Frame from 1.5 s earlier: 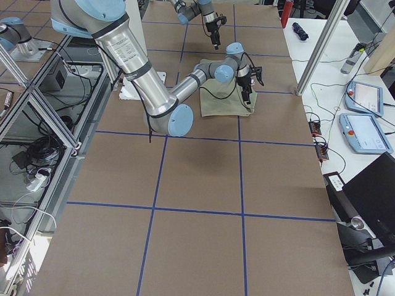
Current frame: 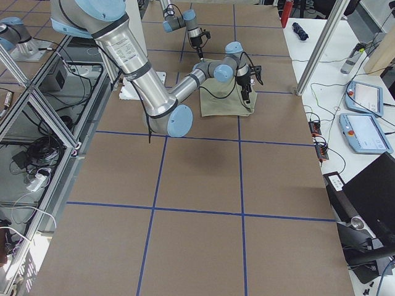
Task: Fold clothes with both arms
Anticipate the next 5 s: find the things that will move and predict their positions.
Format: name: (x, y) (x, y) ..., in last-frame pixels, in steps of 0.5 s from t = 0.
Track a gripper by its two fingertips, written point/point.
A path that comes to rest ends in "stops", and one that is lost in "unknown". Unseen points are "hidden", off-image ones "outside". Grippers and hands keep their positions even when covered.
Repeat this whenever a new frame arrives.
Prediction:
olive green shirt: (226, 88) (225, 86) (229, 80) (237, 74) (241, 73) (245, 72) (248, 71) (248, 71) (248, 71) (246, 73) (241, 77)
robot's left gripper: (202, 63)/(203, 64) (204, 59)/(204, 59) (228, 47)/(228, 47) (259, 47)/(259, 47) (268, 47)/(268, 48) (265, 44)/(263, 50) (260, 41)/(258, 47) stops
robot's right gripper: (250, 93)/(248, 103) (250, 93)/(248, 103) (250, 93)/(248, 103) (249, 93)/(248, 103) (248, 90)/(246, 101) (248, 83)/(245, 93) (243, 82)/(240, 90) (240, 85)/(238, 92) (239, 86)/(237, 92) (238, 88)/(237, 91) (238, 87)/(237, 87)

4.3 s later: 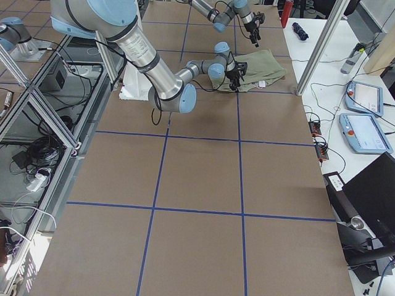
olive green shirt: (248, 72) (243, 76) (238, 80) (234, 84) (227, 88) stops
robot's right gripper: (239, 87)/(237, 92) (238, 89)/(238, 89) (233, 86)/(233, 86) (211, 95)/(211, 95) (202, 99)/(202, 99) (204, 96)/(203, 100) (205, 86)/(205, 94) (201, 89)/(202, 95) (195, 91)/(196, 96) (194, 94)/(195, 97) (192, 97)/(192, 97)

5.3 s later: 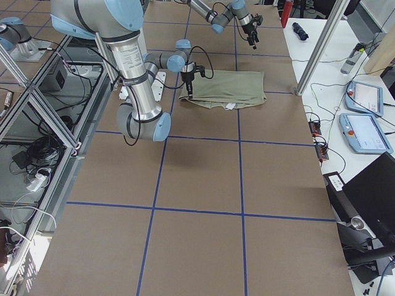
robot's left gripper: (257, 44)/(254, 50) (256, 44)/(254, 51) (256, 45)/(253, 51) (255, 45)/(252, 51) (255, 45)/(252, 51) (255, 45)/(252, 51) (255, 45)/(252, 51) (250, 46)/(248, 50) (227, 48)/(226, 50) (202, 57)/(204, 57) (192, 65)/(195, 66)
robot's right gripper: (190, 99)/(190, 99) (189, 101)/(189, 104) (200, 90)/(200, 99) (216, 89)/(217, 98) (218, 96)/(219, 103) (219, 102)/(220, 109) (224, 114)/(226, 121) (224, 99)/(225, 108) (219, 89)/(218, 102) (209, 83)/(204, 97) (205, 80)/(200, 94)

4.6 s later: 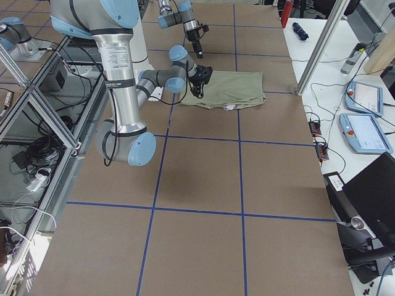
robot's left gripper: (200, 58)/(202, 59) (192, 66)/(195, 67) (190, 69)/(193, 71) (188, 70)/(190, 72) (187, 71)/(189, 72) stops
robot's right gripper: (208, 82)/(203, 96) (205, 80)/(200, 94) (205, 80)/(200, 94) (205, 80)/(200, 94) (205, 81)/(199, 94) (204, 81)/(199, 95) (200, 85)/(194, 97) (192, 89)/(185, 99) (190, 93)/(183, 102) (190, 93)/(183, 102) (191, 92)/(185, 99)

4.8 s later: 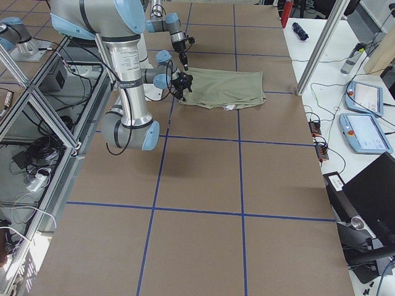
olive green shirt: (223, 88) (218, 86) (214, 85) (212, 84) (214, 85) (215, 86) (216, 87) stops
robot's left gripper: (186, 71)/(187, 71) (186, 71)/(186, 71) (183, 60)/(183, 60) (176, 44)/(176, 44) (197, 53)/(197, 53) (218, 56)/(218, 56) (226, 65)/(226, 65) (227, 67)/(227, 67) (229, 67)/(229, 67) (232, 56)/(231, 60) (232, 54)/(231, 59)
robot's right gripper: (191, 92)/(184, 101) (190, 95)/(189, 96) (187, 83)/(186, 84) (180, 72)/(179, 73) (197, 77)/(197, 77) (215, 82)/(215, 82) (225, 87)/(224, 87) (228, 91)/(228, 91) (231, 87)/(228, 92) (227, 78)/(221, 87) (216, 83)/(212, 92)

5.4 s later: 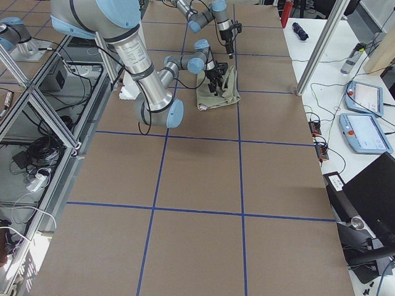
robot's left gripper: (232, 54)/(231, 59) (232, 53)/(231, 59) (232, 53)/(231, 58) (232, 53)/(230, 58) (231, 53)/(230, 58) (231, 53)/(230, 58) (231, 53)/(230, 58) (231, 53)/(230, 58) (231, 53)/(230, 58) (231, 34)/(227, 40) (234, 3)/(228, 11)
robot's right gripper: (222, 87)/(218, 96) (246, 97)/(242, 105) (257, 96)/(253, 104) (243, 87)/(239, 96) (237, 90)/(234, 97) (236, 92)/(235, 94) (241, 94)/(240, 95) (246, 99)/(245, 100) (249, 91)/(248, 98) (250, 97)/(253, 109) (244, 129)/(251, 142)

